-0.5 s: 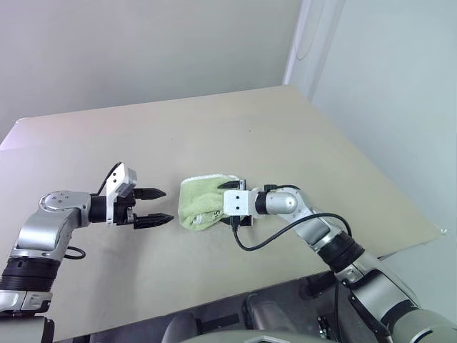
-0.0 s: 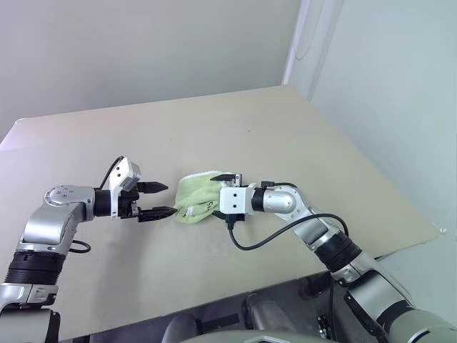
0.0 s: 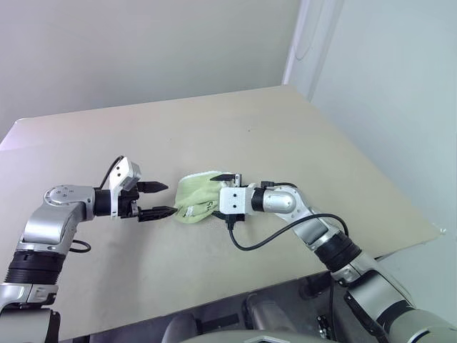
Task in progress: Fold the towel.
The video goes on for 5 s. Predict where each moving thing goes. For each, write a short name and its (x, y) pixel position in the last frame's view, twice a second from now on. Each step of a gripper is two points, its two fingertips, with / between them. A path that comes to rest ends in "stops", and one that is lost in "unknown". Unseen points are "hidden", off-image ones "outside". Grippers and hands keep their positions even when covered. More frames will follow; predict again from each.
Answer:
light green towel: (203, 197) (204, 195) (206, 193) (215, 180) (297, 126) (306, 164) (308, 168) (306, 170) stops
left gripper: (169, 187)/(178, 210) (167, 186)/(177, 209) (166, 185)/(176, 207) (165, 184)/(176, 206) (172, 184)/(182, 204) stops
right gripper: (210, 179)/(211, 213) (212, 184)/(213, 208) (214, 189)/(215, 203) (223, 181)/(223, 188) (296, 122)/(295, 127) (303, 169)/(299, 175) (309, 166)/(291, 186) (319, 141)/(294, 155) (316, 148)/(298, 158) (315, 160)/(304, 167) (315, 155)/(297, 164)

